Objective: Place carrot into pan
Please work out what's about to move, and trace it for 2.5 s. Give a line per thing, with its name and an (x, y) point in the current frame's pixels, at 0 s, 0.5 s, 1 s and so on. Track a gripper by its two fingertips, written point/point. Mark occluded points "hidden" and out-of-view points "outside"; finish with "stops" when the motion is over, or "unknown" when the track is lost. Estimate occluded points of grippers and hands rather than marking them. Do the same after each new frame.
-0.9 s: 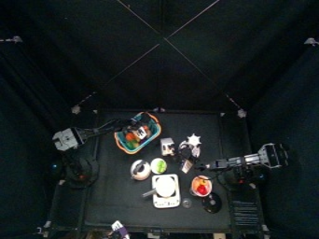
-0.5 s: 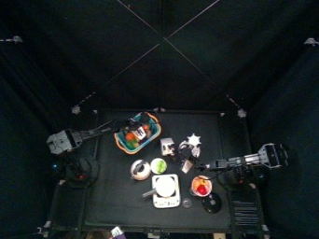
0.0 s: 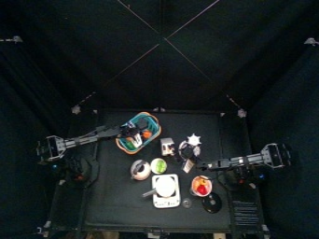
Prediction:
orange toy carrot: (146, 135) (146, 149) (155, 168) (163, 180) (167, 184) (167, 186)
left gripper: (145, 132)/(148, 138) (146, 146)/(147, 152) (156, 165)/(155, 171) (164, 177)/(162, 183) (167, 181)/(166, 187) (168, 183)/(166, 189)

